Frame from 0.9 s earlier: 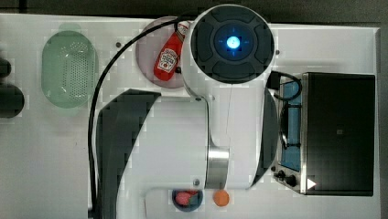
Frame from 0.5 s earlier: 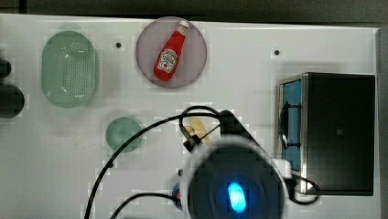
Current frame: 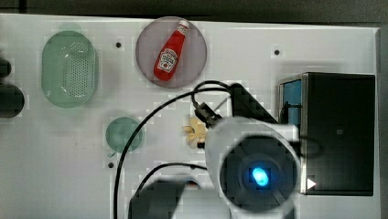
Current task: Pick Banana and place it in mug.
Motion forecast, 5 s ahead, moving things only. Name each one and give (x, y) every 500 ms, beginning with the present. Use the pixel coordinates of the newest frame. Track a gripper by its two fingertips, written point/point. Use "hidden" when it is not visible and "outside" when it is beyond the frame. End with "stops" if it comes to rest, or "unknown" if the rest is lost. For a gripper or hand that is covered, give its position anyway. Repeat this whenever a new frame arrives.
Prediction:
peeled yellow banana: (196, 132) (196, 132) (196, 132) (196, 132) hidden hidden (204, 128) hidden hidden (107, 134) hidden
gripper: (238, 147)/(210, 118) (224, 145)/(197, 134) (221, 139)/(195, 135) (216, 136)/(192, 133) (210, 136)/(196, 135) (213, 141)/(201, 139) (221, 132)/(206, 130) (167, 149)/(151, 145) (116, 149)/(102, 143) (112, 143)/(100, 136) (127, 145)/(113, 136)

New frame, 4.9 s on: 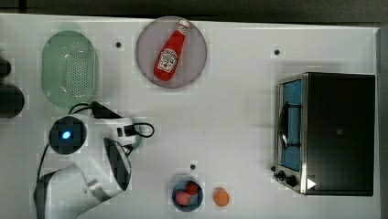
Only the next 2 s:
gripper: (124, 144)/(112, 136) (122, 144)/(98, 129) (140, 146)/(117, 127) (192, 139)/(169, 107) (244, 164)/(224, 119)

